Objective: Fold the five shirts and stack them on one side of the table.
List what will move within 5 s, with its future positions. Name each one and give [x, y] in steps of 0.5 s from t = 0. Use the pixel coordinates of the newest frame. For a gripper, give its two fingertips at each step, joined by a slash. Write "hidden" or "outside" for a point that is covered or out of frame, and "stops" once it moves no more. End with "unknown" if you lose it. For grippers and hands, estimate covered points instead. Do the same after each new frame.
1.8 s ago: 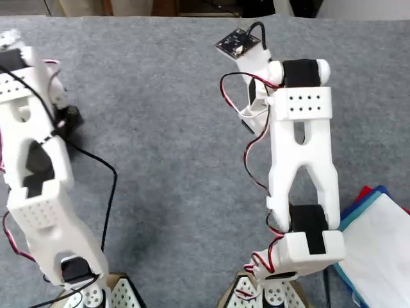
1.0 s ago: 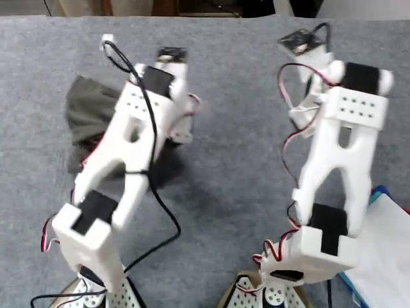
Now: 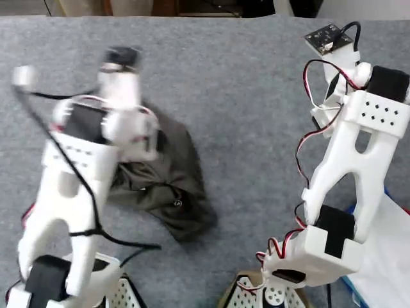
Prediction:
dark olive T-shirt: [156, 169] [156, 169] [156, 169] [156, 169] [156, 171] [160, 168] [182, 162] [197, 159] stops
left gripper: [155, 159]/[127, 155] [140, 171]/[113, 168] [132, 187]/[108, 182] [108, 176]/[83, 179] [68, 175]/[46, 192] [57, 187]/[39, 208] [75, 181]/[56, 200] [99, 167]/[75, 179] [105, 141]/[82, 154] [120, 153]/[99, 162] [129, 165]/[110, 171]
right gripper: [316, 135]/[333, 126] [292, 132]/[310, 120] [271, 128]/[289, 114] [236, 123]/[253, 107] [176, 137]/[190, 122] [170, 139]/[179, 130] [235, 138]/[241, 134] [298, 145]/[311, 141] [290, 134]/[306, 128] [285, 131]/[301, 123] [284, 130]/[301, 123]

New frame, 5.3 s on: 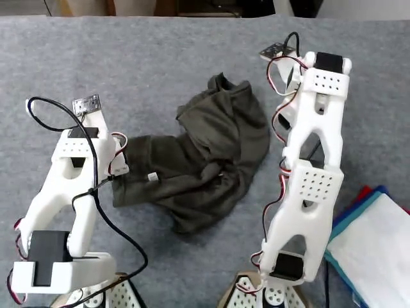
dark olive T-shirt: [197, 158] [197, 158] [197, 159] [197, 159] [197, 159] [196, 160] [191, 162] [184, 164] [177, 165] [181, 164] [192, 159]
left gripper: [126, 164]/[110, 171] [131, 166]/[112, 175] [126, 169]/[113, 176] [127, 173]/[116, 179] [123, 176]/[115, 180] [116, 177]/[112, 179] [95, 177]/[92, 179] [73, 175]/[70, 177] [56, 172]/[53, 175] stops
right gripper: [284, 130]/[301, 123] [284, 130]/[301, 123] [284, 130]/[301, 123] [284, 130]/[301, 123] [284, 130]/[301, 123] [284, 123]/[301, 114] [236, 130]/[252, 119] [209, 136]/[223, 125] [215, 133]/[226, 125] [223, 135]/[232, 129] [279, 143]/[284, 141]

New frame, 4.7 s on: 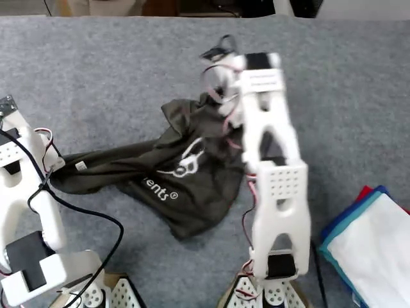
dark olive T-shirt: [184, 163] [197, 157] [204, 162] [210, 167] [210, 167] [211, 166] [214, 173] stops
left gripper: [56, 172]/[53, 175] [57, 172]/[54, 175] [71, 168]/[68, 171] [85, 165]/[82, 167] [82, 170]/[78, 172] stops
right gripper: [237, 132]/[242, 128] [306, 151]/[311, 150] [284, 146]/[294, 139] [263, 142]/[277, 129] [210, 137]/[225, 126] [220, 139]/[228, 134] [248, 163]/[256, 159] [261, 161]/[275, 154] [248, 137]/[264, 128] [235, 121]/[252, 110] [245, 145]/[260, 136]

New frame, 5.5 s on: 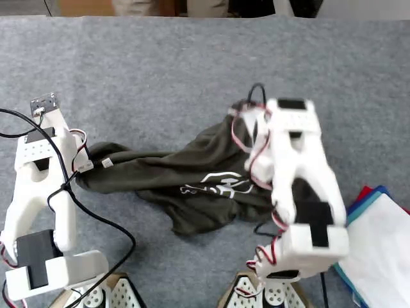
right gripper: [263, 189]/[275, 183] [254, 171]/[269, 164] [238, 147]/[253, 139] [242, 162]/[253, 157] [259, 184]/[268, 179] [260, 176]/[274, 169] [238, 136]/[254, 127] [240, 155]/[249, 150] [256, 183]/[266, 178] [252, 153]/[266, 147] [247, 145]/[263, 139]

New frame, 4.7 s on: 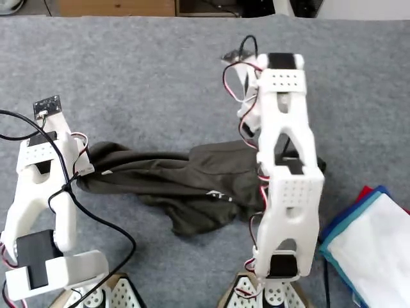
dark olive T-shirt: [213, 181] [213, 181] [213, 181] [213, 180] [213, 171] [209, 158] [209, 145] [213, 139] [205, 132] [197, 125] [189, 119]
left gripper: [84, 175]/[81, 176] [84, 175]/[81, 176] [86, 179]/[83, 181] [86, 179]/[83, 181] [81, 169]/[78, 171] [69, 146]/[66, 148] [43, 115]/[37, 118] [21, 104]/[12, 107] [15, 99]/[8, 101] [10, 94]/[3, 96] [35, 74]/[29, 76]
right gripper: [250, 141]/[266, 135] [245, 148]/[261, 141] [245, 148]/[257, 143] [249, 146]/[252, 144] [254, 117]/[258, 115] [269, 85]/[274, 83] [323, 47]/[332, 45] [376, 19]/[387, 18] [366, 10]/[378, 10] [357, 2]/[370, 2] [303, 3]/[311, 1]

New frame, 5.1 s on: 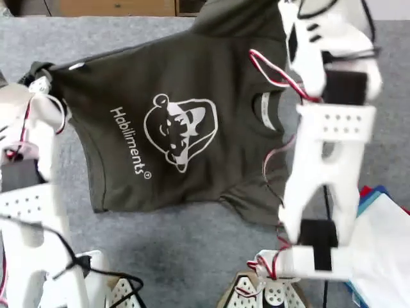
dark olive T-shirt: [187, 118] [182, 116] [179, 128] [180, 139] [184, 147] [188, 153] [194, 160] [196, 163] stops
left gripper: [41, 69]/[35, 72] [59, 61]/[54, 63] [78, 67]/[74, 70] [85, 83]/[82, 85] [92, 99]/[88, 101] [93, 107]/[89, 109] [95, 145]/[91, 146] [92, 182]/[88, 182] [95, 193]/[91, 194] [97, 199]/[93, 200] [97, 201]/[93, 202]
right gripper: [290, 3]/[297, 1] [269, 10]/[275, 8] [249, 40]/[253, 38] [250, 63]/[255, 60] [259, 80]/[263, 77] [263, 95]/[267, 92] [277, 131]/[281, 129] [290, 177]/[295, 176] [293, 196]/[297, 194] [294, 204]/[298, 202] [293, 207]/[299, 205]

